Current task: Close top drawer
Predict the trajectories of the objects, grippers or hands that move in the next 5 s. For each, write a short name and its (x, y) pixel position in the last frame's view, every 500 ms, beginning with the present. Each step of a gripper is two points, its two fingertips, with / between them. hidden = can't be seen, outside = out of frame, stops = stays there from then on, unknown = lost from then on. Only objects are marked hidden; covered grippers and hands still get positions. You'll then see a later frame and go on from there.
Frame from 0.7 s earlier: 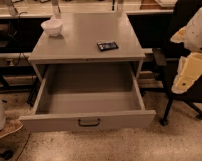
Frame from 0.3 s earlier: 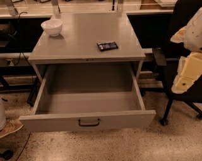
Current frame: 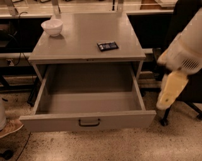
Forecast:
grey drawer with black handle: (88, 97) (88, 97) (88, 97) (88, 97) (88, 97) (89, 91) (89, 89) (89, 89) (89, 86) (89, 82) (89, 77)
robot gripper with yellow fingers: (161, 108)/(158, 62) (146, 123)/(145, 87) (138, 126)/(137, 107) (132, 125)/(132, 120) (128, 130)/(128, 126) (119, 127)/(120, 123) (117, 125)/(118, 122) (118, 122)/(119, 119) (118, 114)/(119, 112) (117, 110)/(118, 108) (115, 99)/(116, 96)

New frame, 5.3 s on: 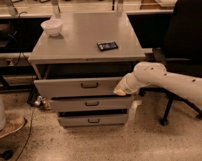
robot gripper with yellow fingers: (115, 92)/(116, 90) (117, 92)/(117, 90) (117, 91)/(118, 89) (118, 88)/(119, 86) (119, 86)/(119, 84) (118, 86)/(119, 84) (118, 86)/(119, 84) (118, 86)/(119, 84) (118, 86)/(119, 84) (116, 93)/(120, 83) (116, 93)/(120, 83)

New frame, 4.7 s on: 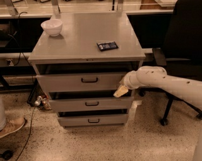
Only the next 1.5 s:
robot gripper with yellow fingers: (115, 96)/(120, 82) (116, 92)/(120, 83) (122, 87)/(124, 82) (127, 84)/(128, 81)

